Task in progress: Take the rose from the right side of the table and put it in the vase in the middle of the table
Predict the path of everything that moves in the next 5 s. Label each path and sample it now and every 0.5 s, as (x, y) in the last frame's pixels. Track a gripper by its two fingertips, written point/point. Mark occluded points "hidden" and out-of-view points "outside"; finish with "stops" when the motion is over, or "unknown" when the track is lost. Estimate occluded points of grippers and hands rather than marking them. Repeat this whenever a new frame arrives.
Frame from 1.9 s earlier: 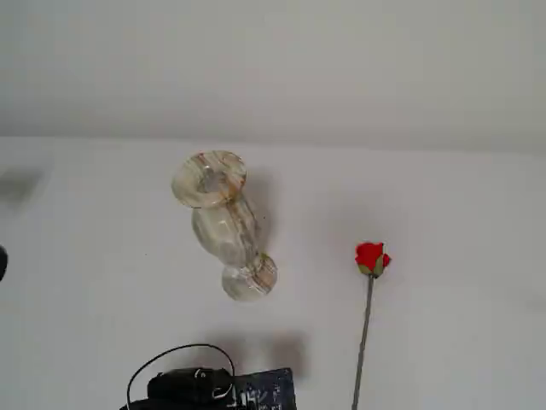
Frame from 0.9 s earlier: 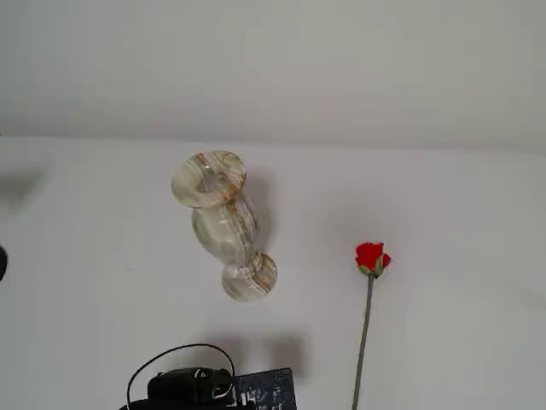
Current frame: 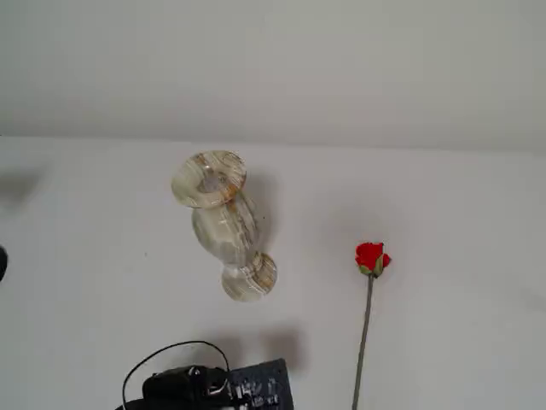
red rose with stem: (368, 318) (368, 318) (368, 318) (368, 318) (368, 318) (368, 318) (363, 318) (363, 301) (340, 223) (230, 116) (158, 57)
black robot gripper: (212, 376)/(217, 378) (216, 328)/(224, 332) (258, 277)/(265, 284) (335, 257)/(336, 266) (377, 266)/(381, 280) (358, 280)/(396, 277) (363, 277)/(378, 278) (366, 252)/(374, 254) (341, 158)/(350, 163) (215, 51)/(225, 55) (115, 2)/(126, 2)

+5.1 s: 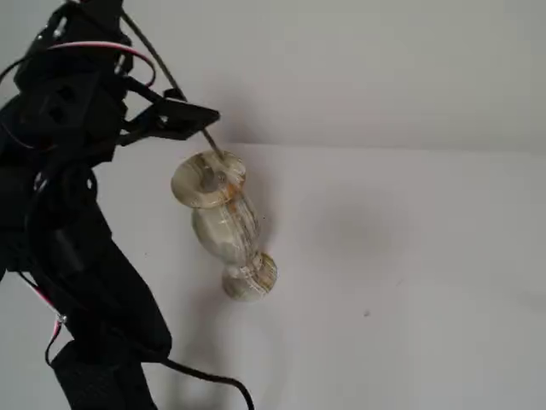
red rose with stem: (152, 53) (148, 72) (181, 103) (227, 138) (233, 141) stops
black robot gripper: (104, 0)/(115, 0) (122, 11)/(133, 14) (142, 35)/(177, 29) (163, 63)/(230, 43) (113, 43)/(157, 34) (58, 20)/(75, 22) outside outside (106, 307)/(115, 325) (184, 338)/(192, 346) (226, 369)/(233, 371)

